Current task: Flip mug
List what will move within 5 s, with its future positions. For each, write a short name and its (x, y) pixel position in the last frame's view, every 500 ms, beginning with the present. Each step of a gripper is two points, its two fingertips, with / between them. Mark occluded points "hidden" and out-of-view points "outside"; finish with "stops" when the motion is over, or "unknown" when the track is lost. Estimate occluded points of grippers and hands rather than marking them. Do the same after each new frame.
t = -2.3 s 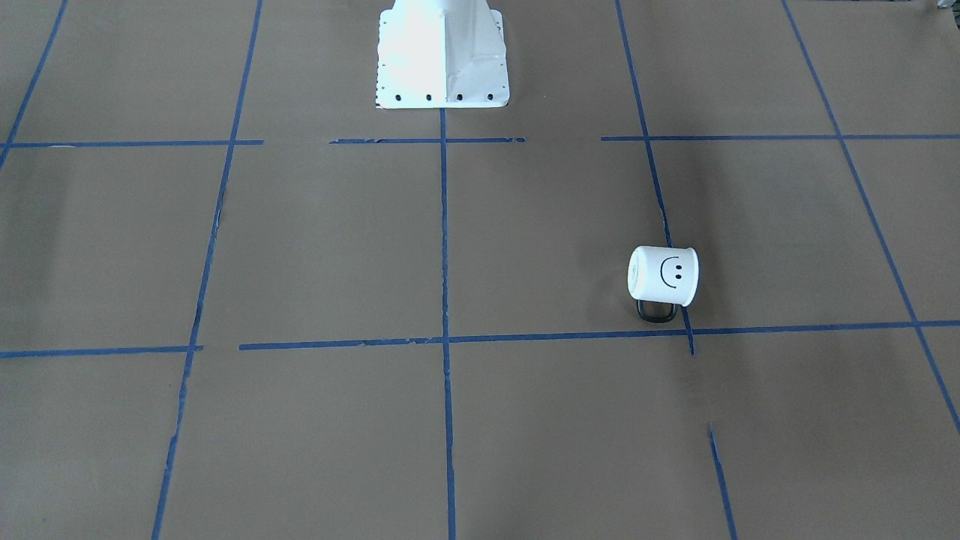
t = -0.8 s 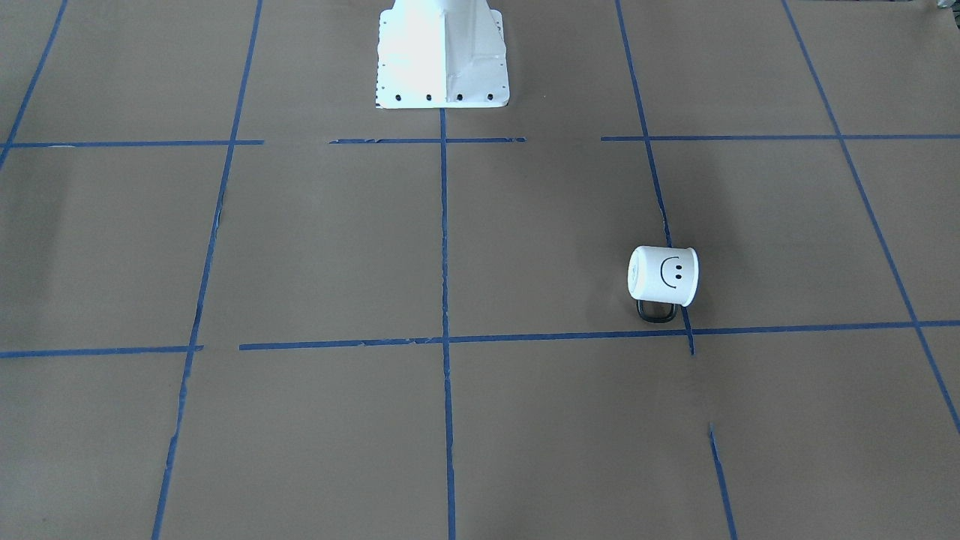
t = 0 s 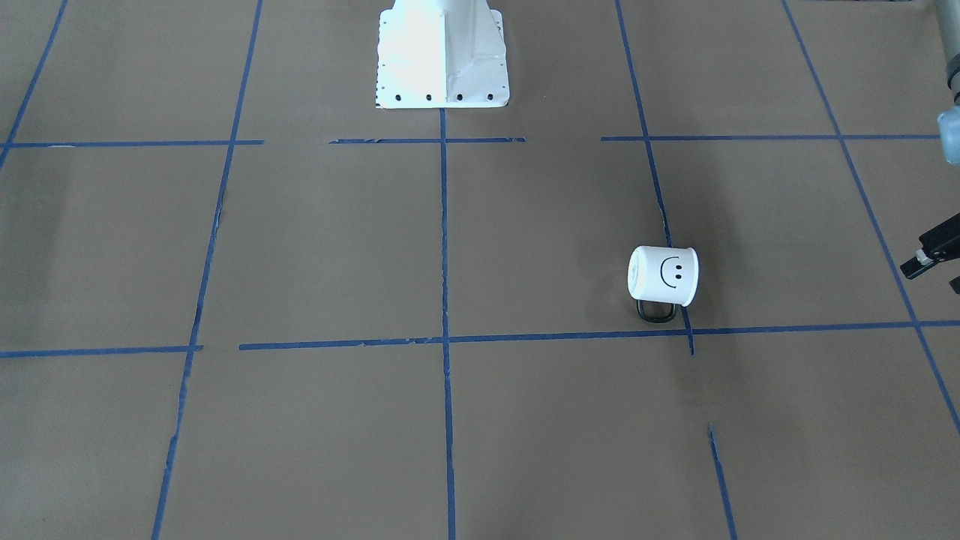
robot's left gripper: (955, 290)/(908, 275) (912, 271)/(875, 253) (895, 262)/(860, 237) (885, 257)/(853, 233) (853, 251)/(824, 229) (801, 248)/(775, 225) (751, 250)/(726, 225) (720, 271)/(698, 250) (696, 286)/(674, 269) (690, 285)/(667, 269) (678, 279)/(656, 263)

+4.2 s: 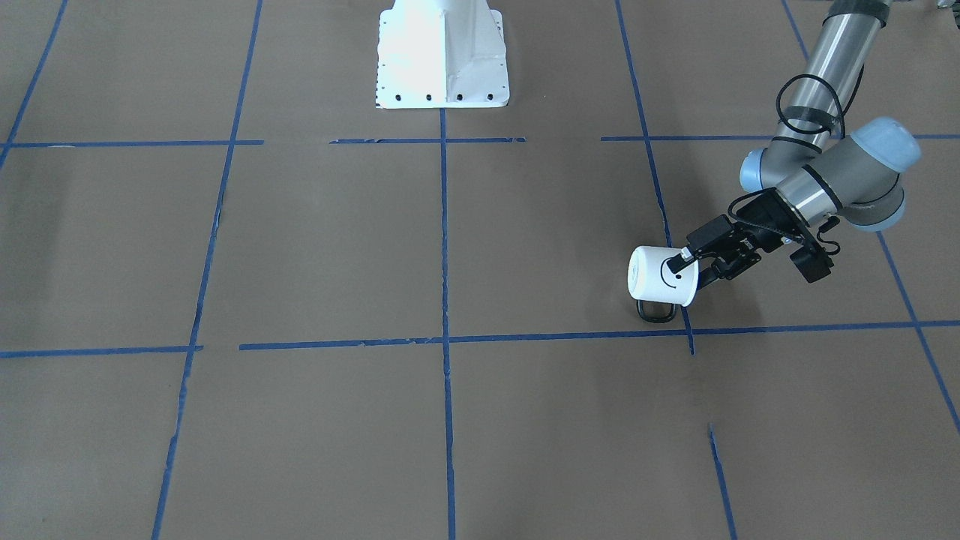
white smiley mug with black handle: (662, 279) (660, 277) (658, 276) (656, 273) (649, 266) (643, 259) (617, 260) (578, 266) (543, 267) (512, 257) (481, 247)
robot's left gripper: (691, 286)/(669, 270) (684, 282)/(662, 266) (673, 277)/(652, 263) (658, 271)/(649, 264) (645, 263)/(642, 260) (637, 251)/(636, 250) (612, 236)/(610, 234) (570, 241)/(568, 240) (513, 256)/(510, 255) (472, 243)/(469, 242) (442, 237)/(439, 237)

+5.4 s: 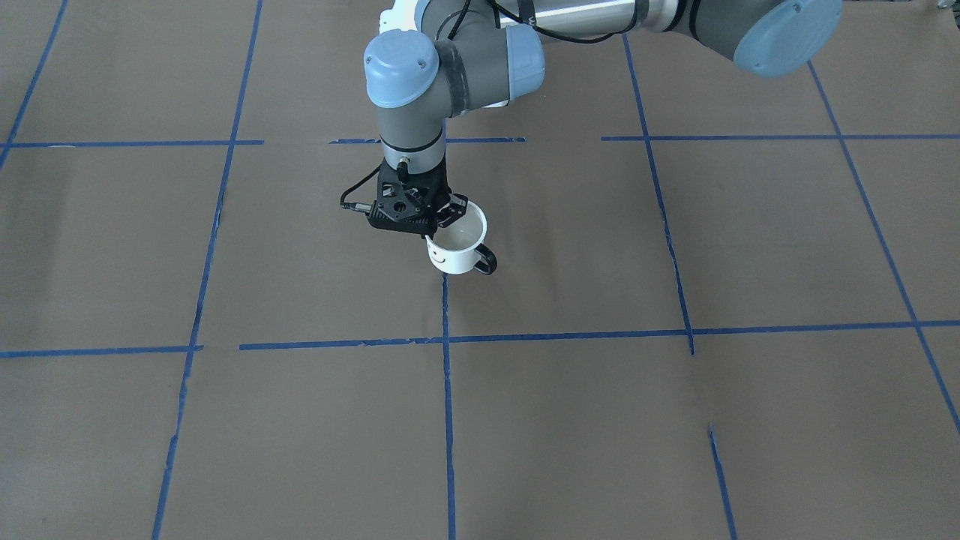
robot's left gripper: (430, 236)/(427, 236) (428, 233)/(425, 233) (428, 232)/(419, 231) (446, 229)/(396, 219) (506, 209)/(444, 191) (676, 253)/(610, 225) (888, 275)/(818, 252) outside/(955, 216) outside stops

